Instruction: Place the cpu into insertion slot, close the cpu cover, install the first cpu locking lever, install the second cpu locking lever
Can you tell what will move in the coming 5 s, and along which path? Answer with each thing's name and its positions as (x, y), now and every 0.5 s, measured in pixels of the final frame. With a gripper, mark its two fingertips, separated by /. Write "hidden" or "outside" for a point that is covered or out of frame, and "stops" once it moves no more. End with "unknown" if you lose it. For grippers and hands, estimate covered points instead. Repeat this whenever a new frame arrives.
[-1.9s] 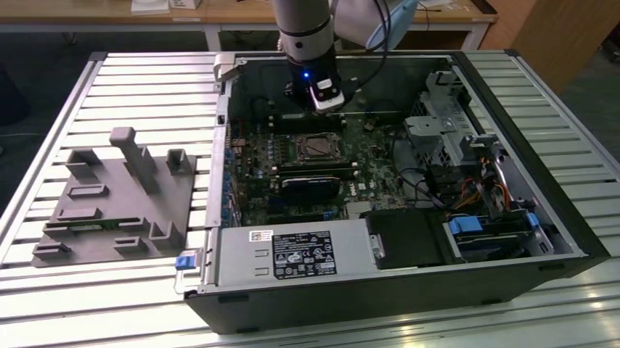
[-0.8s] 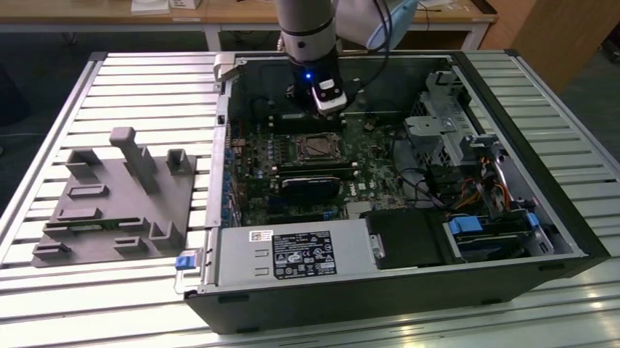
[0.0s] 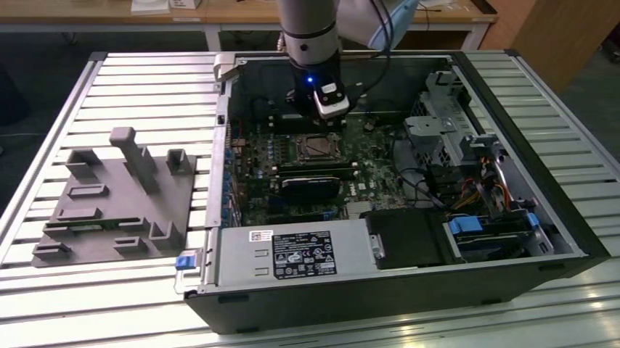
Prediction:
gripper: (327, 137)/(327, 137) (325, 141)/(325, 141) (324, 145)/(323, 145) (322, 149)/(321, 149) stops

